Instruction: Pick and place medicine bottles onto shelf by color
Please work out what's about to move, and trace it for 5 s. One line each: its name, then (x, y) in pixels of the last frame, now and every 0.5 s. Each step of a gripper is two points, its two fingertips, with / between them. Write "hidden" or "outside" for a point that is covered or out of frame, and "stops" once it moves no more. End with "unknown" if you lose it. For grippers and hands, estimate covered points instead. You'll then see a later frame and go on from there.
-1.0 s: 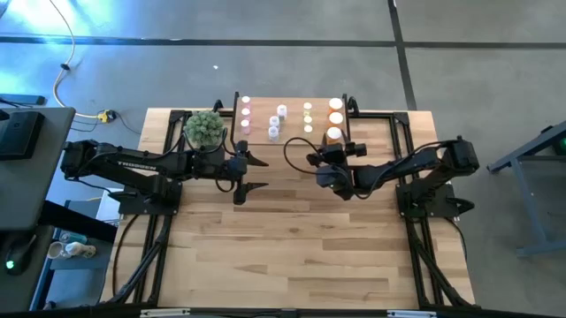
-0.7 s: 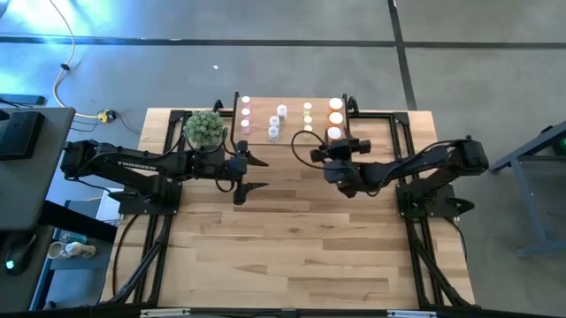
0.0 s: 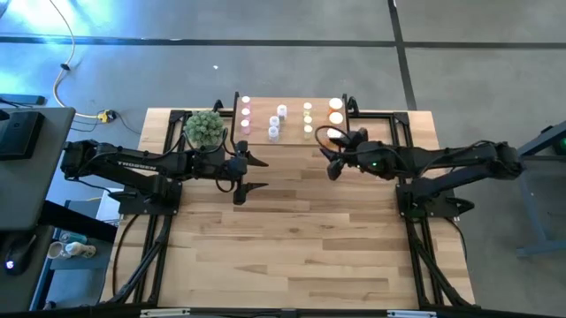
robot's left gripper: (268, 166)/(268, 184) (268, 166)/(268, 183) (268, 166)/(268, 184) (259, 164)/(258, 182) (248, 133)/(253, 150) (239, 126)/(245, 142) (242, 142)/(246, 158) stops
robot's right gripper: (320, 148)/(328, 139) (327, 148)/(328, 146) (332, 141)/(332, 141) (328, 142)/(328, 142) (321, 117)/(321, 117) (323, 82)/(323, 82) (300, 84)/(300, 84) (294, 101)/(294, 101) (291, 110)/(291, 110) (288, 111)/(288, 111) (283, 112)/(283, 112)

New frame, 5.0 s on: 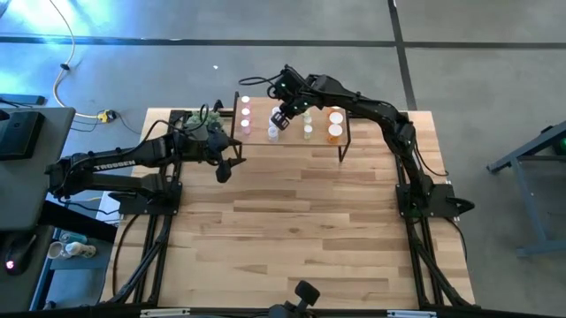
robot's left gripper: (242, 144)/(246, 159) (242, 144)/(246, 159) (239, 149)/(243, 164) (235, 166)/(235, 182) (229, 170)/(228, 187) (223, 168)/(223, 185) (223, 167)/(223, 184) (224, 163)/(226, 179) stops
robot's right gripper: (283, 112)/(283, 112) (279, 110)/(279, 110) (286, 100)/(286, 100) (301, 113)/(301, 113) (324, 142)/(324, 142) (346, 154)/(346, 154) (354, 159)/(354, 159) stops

